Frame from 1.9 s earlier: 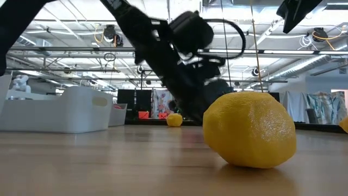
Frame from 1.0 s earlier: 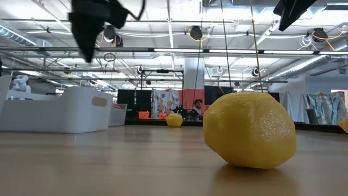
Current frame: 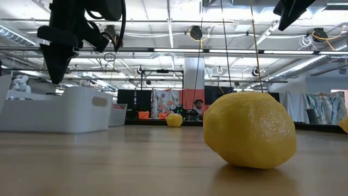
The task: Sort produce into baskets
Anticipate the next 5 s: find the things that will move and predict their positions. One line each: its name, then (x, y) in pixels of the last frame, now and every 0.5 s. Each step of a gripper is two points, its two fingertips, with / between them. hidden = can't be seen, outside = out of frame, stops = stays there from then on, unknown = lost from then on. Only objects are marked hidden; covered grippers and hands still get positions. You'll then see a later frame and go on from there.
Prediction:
yellow lemon: (250, 130) (250, 130) (250, 130) (248, 130) (246, 130) (243, 130) (229, 129) (216, 121) (143, 40) hidden hidden
robot's left gripper: (59, 82)/(56, 84) (71, 81)/(72, 68) (134, 34)/outside (259, 8)/outside (253, 81)/(294, 62) (245, 115)/(281, 115) (233, 140)/(263, 153) (215, 151)/(233, 169) (159, 65)/(156, 61) (66, 7)/outside outside

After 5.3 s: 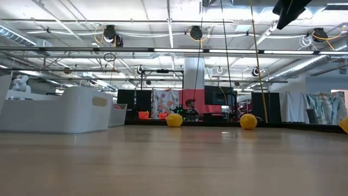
yellow lemon: (346, 125) (346, 125) (346, 125) (346, 125) (346, 125) (346, 125) (346, 125) (346, 125) (346, 125) (342, 120) (282, 87)
robot's left gripper: outside outside outside (172, 14)/outside (345, 17)/outside (278, 58)/(312, 42) (174, 32)/(181, 29) (162, 53)/(170, 51) (168, 48)/(176, 43) (161, 50)/(166, 46) (134, 30)/(139, 28)
robot's right gripper: (289, 18)/(279, 29) (289, 18)/(279, 29) (287, 17)/(279, 29) (329, 19)/(313, 33) outside/(344, 29) outside/(341, 76) (346, 106)/(340, 104) (346, 114)/(341, 114) outside outside (276, 78)/(273, 89)

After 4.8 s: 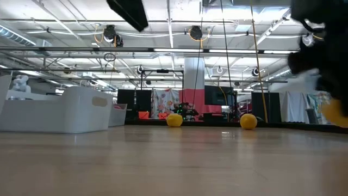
yellow lemon: (337, 112) (200, 50) (90, 1) hidden hidden hidden hidden hidden hidden hidden hidden
robot's left gripper: (144, 32)/(149, 28) (112, 51)/(116, 49) (105, 56)/(111, 52) (104, 59)/(108, 54) (103, 60)/(105, 54) (108, 61)/(112, 54) (130, 62)/(137, 57) (157, 89)/(166, 88) (172, 103)/(184, 102) (170, 120)/(183, 120) (168, 124)/(180, 124)
robot's right gripper: outside/(346, 122) (200, 3)/(194, 24) outside outside outside outside/(4, 40) (129, 79)/(126, 79) (230, 77)/(224, 75) (273, 90)/(269, 97) (280, 90)/(274, 98) (280, 90)/(276, 99)

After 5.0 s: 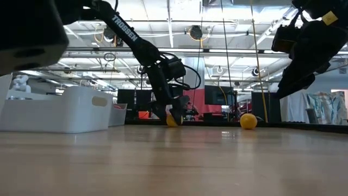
yellow lemon: (174, 120) (174, 106) (162, 36) hidden hidden hidden hidden hidden hidden hidden hidden
robot's left gripper: (168, 124)/(180, 124) (170, 112)/(177, 112) (162, 47)/(167, 41) (98, 29)/(100, 20) outside outside outside outside (81, 28)/outside (217, 40)/(217, 25) outside
robot's right gripper: (280, 90)/(276, 99) (270, 88)/(270, 96) (256, 85)/(257, 93) (241, 79)/(243, 90) (242, 59)/(236, 76) (247, 59)/(238, 76) (248, 59)/(238, 76) (247, 59)/(238, 76) (268, 48)/(252, 76) outside/(332, 85) outside

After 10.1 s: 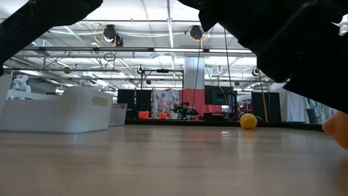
orange citrus fruit: (343, 129) (345, 130) (346, 128) (220, 42) hidden hidden hidden hidden hidden hidden hidden
robot's left gripper: outside outside outside (231, 60)/(222, 37) outside outside outside outside outside outside outside
robot's right gripper: outside outside outside outside outside (342, 60)/(342, 60) (316, 64)/(316, 64) (278, 73)/(278, 73) (256, 71)/(256, 71) (254, 48)/(254, 48) (255, 44)/(255, 44)

